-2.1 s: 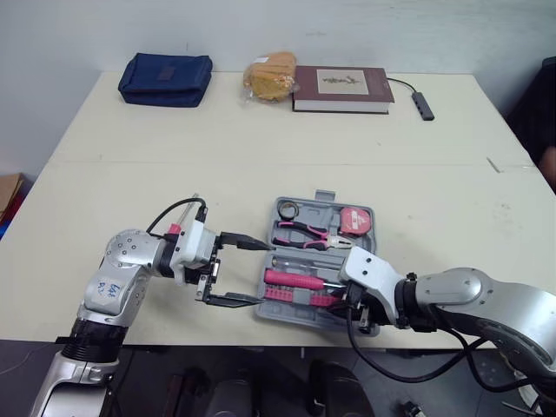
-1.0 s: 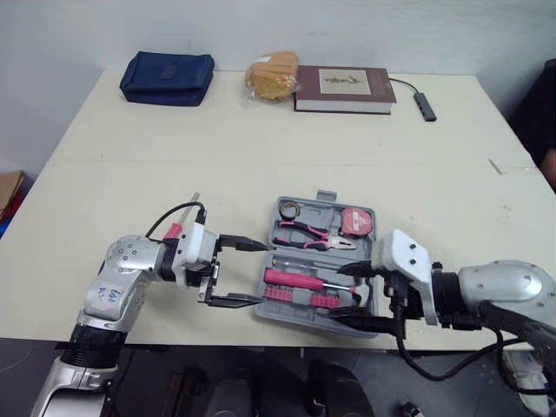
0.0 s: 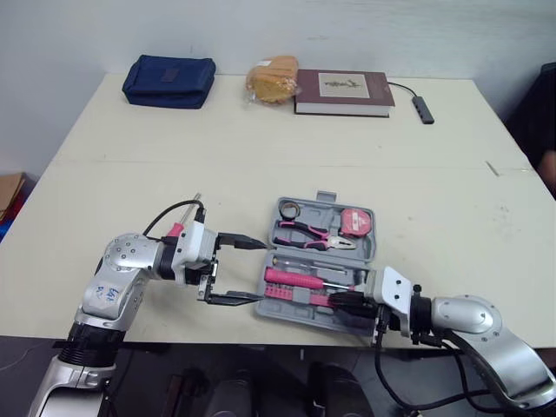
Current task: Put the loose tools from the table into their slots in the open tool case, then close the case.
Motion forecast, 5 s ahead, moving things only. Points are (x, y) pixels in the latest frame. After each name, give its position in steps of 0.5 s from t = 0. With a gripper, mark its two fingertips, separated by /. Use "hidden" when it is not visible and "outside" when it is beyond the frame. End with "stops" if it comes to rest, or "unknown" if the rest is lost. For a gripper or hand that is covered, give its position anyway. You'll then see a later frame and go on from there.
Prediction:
pink-handled screwdriver: (171, 235) (171, 235) (171, 235) (171, 235) (171, 235) (173, 231) (213, 249) (276, 283) (313, 305) (313, 310) (313, 313)
left gripper: (268, 248)/(264, 298) (163, 246)/(180, 280) (58, 245)/(96, 262) (89, 233)/(124, 248) (139, 234)/(171, 247) (159, 235)/(181, 243) (197, 248)/(208, 257) (256, 273)/(260, 289) (292, 289)/(291, 312) (293, 292)/(292, 322) (300, 290)/(298, 329)
right gripper: (329, 296)/(328, 301) (429, 308)/(432, 318) (528, 320)/(535, 335) (501, 248)/(478, 280) (422, 212)/(395, 261) (380, 219)/(363, 275) (385, 242)/(367, 299) (398, 273)/(378, 332) (406, 293)/(384, 352) (403, 296)/(383, 356) (401, 299)/(381, 359)

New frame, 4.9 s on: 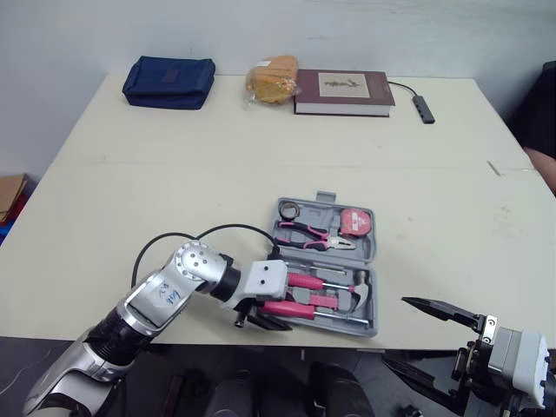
left gripper: (294, 294)/(293, 329) (323, 277)/(317, 327) (314, 308)/(311, 313) (315, 308)/(313, 314) (297, 282)/(296, 287) (271, 242)/(271, 245) (273, 245)/(271, 248) (259, 246)/(260, 254) (242, 229)/(254, 240) (246, 214)/(263, 223) (266, 221)/(275, 223)
right gripper: (401, 298)/(381, 359) (398, 303)/(378, 361) (398, 306)/(377, 363) (403, 304)/(379, 357) (416, 293)/(395, 327) (410, 272)/(401, 281) (368, 261)/(369, 266) (362, 256)/(361, 263) (376, 242)/(371, 250) (375, 226)/(370, 230) (358, 230)/(354, 233)

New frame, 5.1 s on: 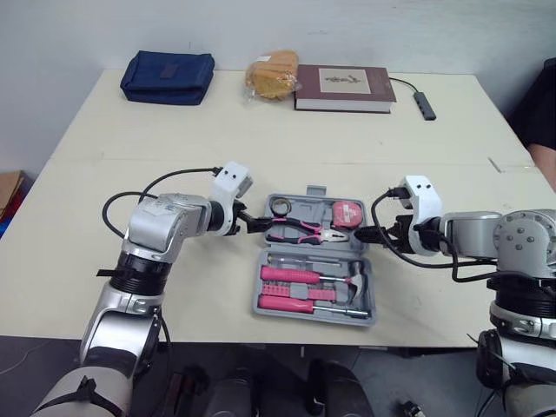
grey plastic tool case: (314, 259) (314, 259) (318, 255) (332, 230) (330, 252) (328, 266) (328, 266) (328, 267) (319, 265) (322, 260) (323, 259)
pink-handled screwdriver: (310, 307) (310, 307) (312, 301) (321, 275) hidden hidden hidden hidden hidden hidden hidden
pink-handled claw hammer: (313, 278) (313, 278) (314, 274) (326, 251) hidden hidden hidden hidden hidden hidden hidden
left gripper: (266, 221)/(275, 223) (267, 222)/(276, 223) (269, 215)/(274, 217) (278, 195)/(282, 198) (257, 206)/(265, 221) (215, 204)/(228, 227) (273, 207)/(278, 216) (302, 216)/(303, 220) (276, 244)/(275, 249) (275, 237)/(275, 241) (347, 252)/(346, 256)
right gripper: (357, 230)/(354, 234) (359, 230)/(355, 234) (362, 225)/(359, 230) (384, 207)/(380, 211) (398, 239)/(388, 250) (443, 274)/(423, 295) (395, 310)/(388, 319) (370, 311)/(368, 315) (361, 275)/(358, 280) (370, 254)/(368, 258) (384, 282)/(381, 286)

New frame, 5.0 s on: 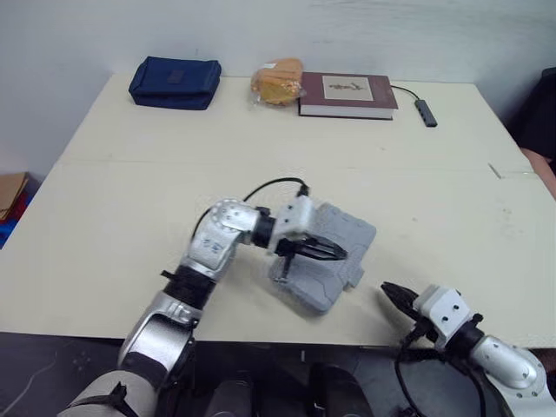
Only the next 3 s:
grey plastic tool case: (323, 259) (324, 262) (324, 262) (318, 262) (309, 259) (308, 255) (316, 255)
left gripper: (347, 252)/(346, 256) (351, 253)/(350, 258) (351, 254)/(350, 258) (345, 250)/(345, 255) (337, 247)/(336, 251) (334, 248)/(334, 252) (254, 211)/(257, 240)
right gripper: (384, 282)/(381, 286) (373, 277)/(371, 280) (360, 273)/(357, 276) (351, 269)/(348, 273) (342, 266)/(340, 270) (343, 268)/(341, 272) (406, 264)/(389, 304)

